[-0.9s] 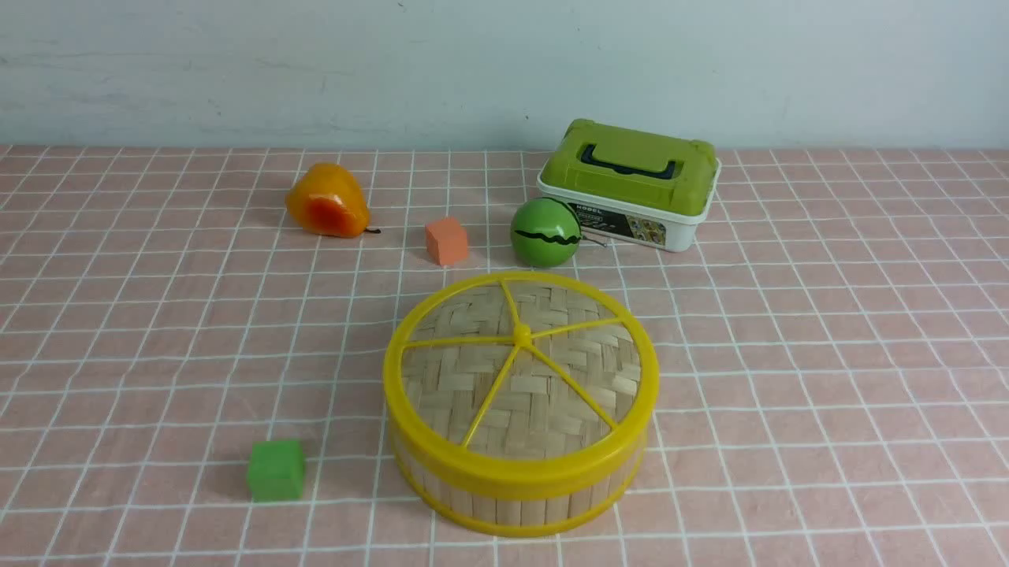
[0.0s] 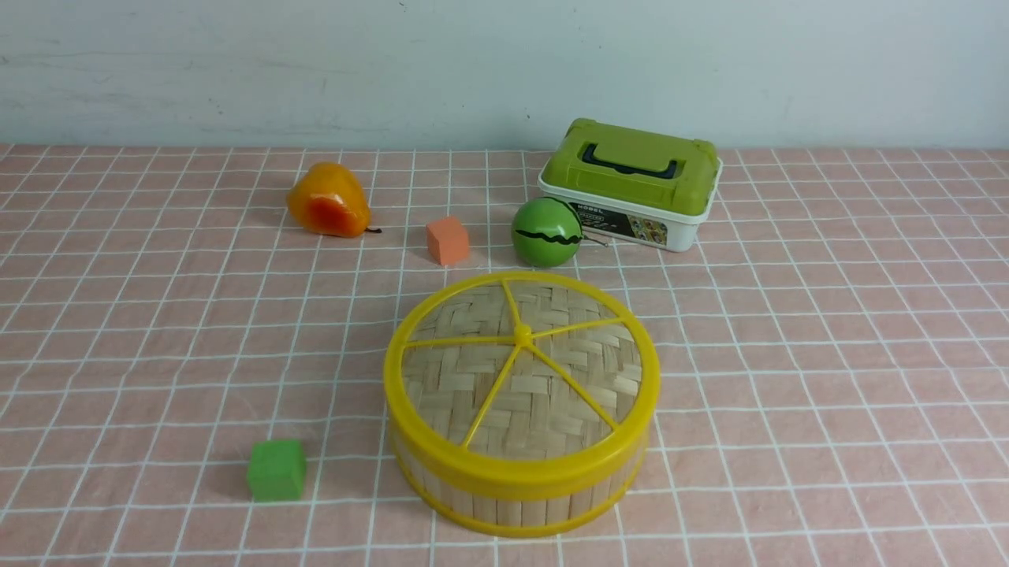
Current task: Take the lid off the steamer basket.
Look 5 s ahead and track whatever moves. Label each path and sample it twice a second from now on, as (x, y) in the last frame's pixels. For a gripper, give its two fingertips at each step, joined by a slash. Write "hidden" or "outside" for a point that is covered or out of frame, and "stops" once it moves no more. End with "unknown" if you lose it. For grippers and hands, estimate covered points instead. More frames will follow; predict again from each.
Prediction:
yellow-rimmed woven steamer lid: (522, 380) (522, 380) (522, 380) (522, 380) (522, 380) (522, 380) (522, 380) (522, 380) (522, 375) (522, 354) (563, 352)
robot's right gripper: outside outside outside outside outside outside (751, 293)/(753, 291) (541, 302)/(547, 297) (504, 334)/(535, 312) (510, 335)/(522, 326) (511, 213)/(522, 206)

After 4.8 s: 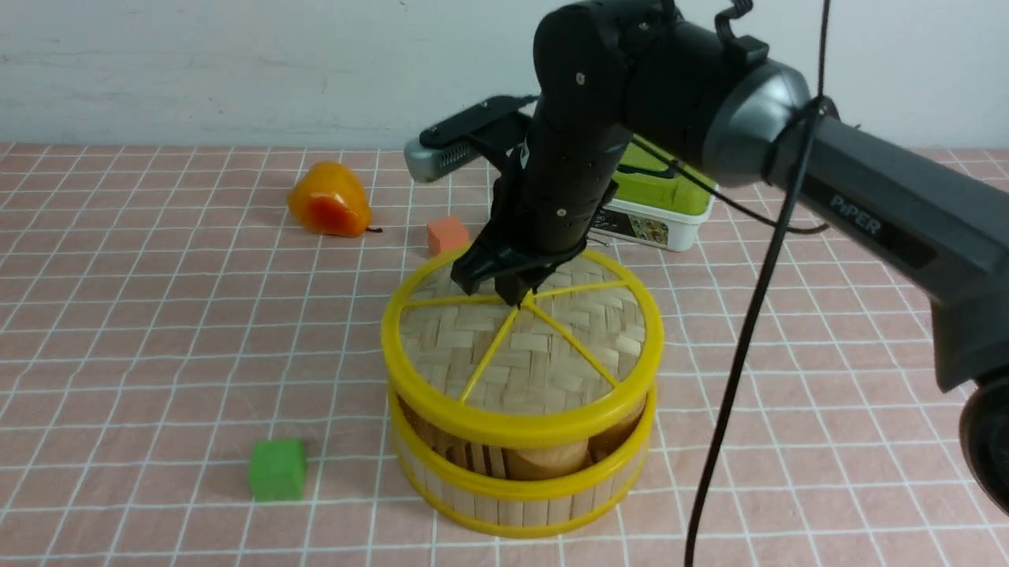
yellow-rimmed woven steamer lid: (522, 342) (624, 368) (727, 394) (808, 415) stops
robot's right gripper: (506, 289)/(515, 282) (715, 134)/(728, 125) (860, 328)/(873, 324) (794, 374)/(806, 371) (819, 312)/(867, 298) outside outside outside outside outside outside

